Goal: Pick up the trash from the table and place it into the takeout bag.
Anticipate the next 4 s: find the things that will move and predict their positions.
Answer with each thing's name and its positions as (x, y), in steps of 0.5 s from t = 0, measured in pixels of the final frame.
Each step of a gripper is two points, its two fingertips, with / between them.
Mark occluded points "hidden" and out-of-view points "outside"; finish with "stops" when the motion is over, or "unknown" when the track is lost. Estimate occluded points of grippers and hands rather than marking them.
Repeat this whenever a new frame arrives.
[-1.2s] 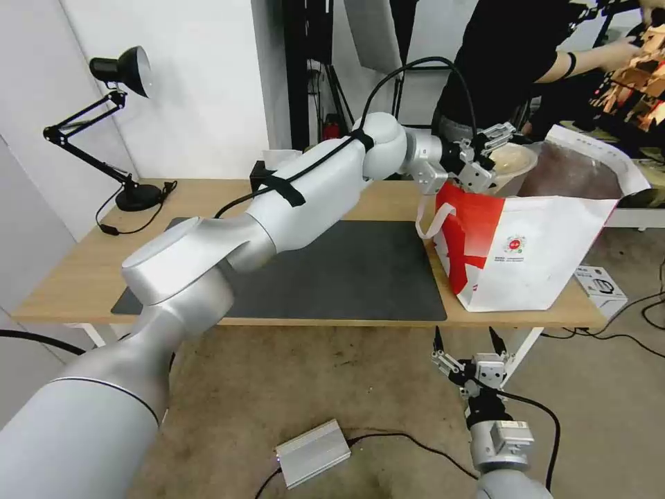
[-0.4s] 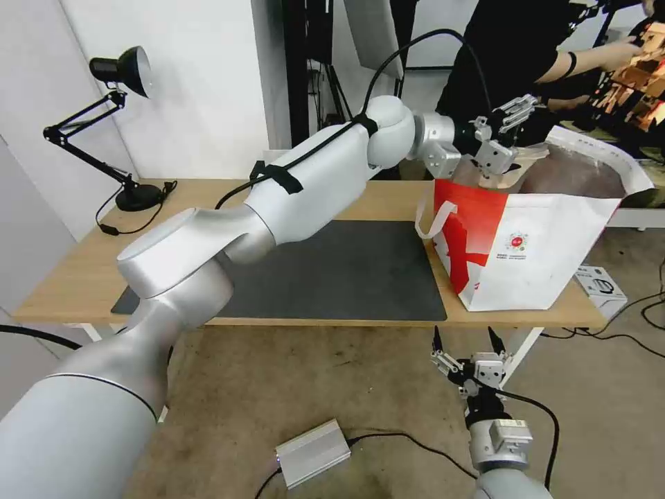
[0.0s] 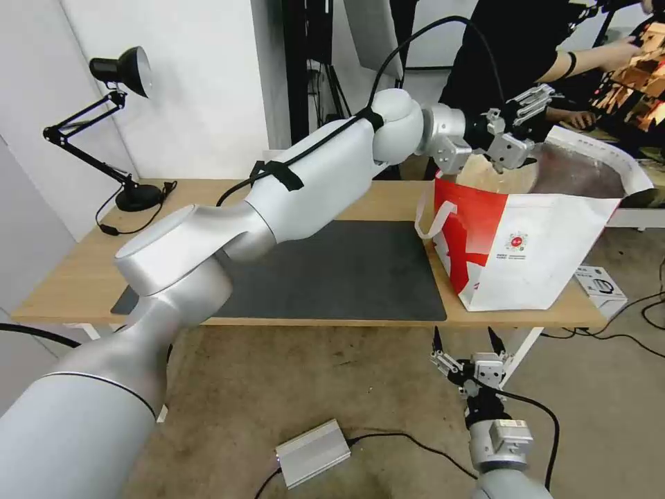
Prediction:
translucent plastic food bowl: (497, 181) (482, 193) stops
robot's left gripper: (571, 102)/(531, 161) (585, 99)/(543, 160) (588, 69)/(546, 137) outside/(480, 72) outside/(393, 41) (240, 49)/(286, 94) (180, 168)/(232, 195) (161, 268)/(217, 279) (154, 312)/(213, 316)
robot's right gripper: (490, 330)/(437, 329) (491, 332)/(437, 331) (493, 331)/(439, 330) (505, 329)/(449, 328) (512, 328)/(455, 326) (513, 323)/(456, 322) (510, 322)/(454, 322) stops

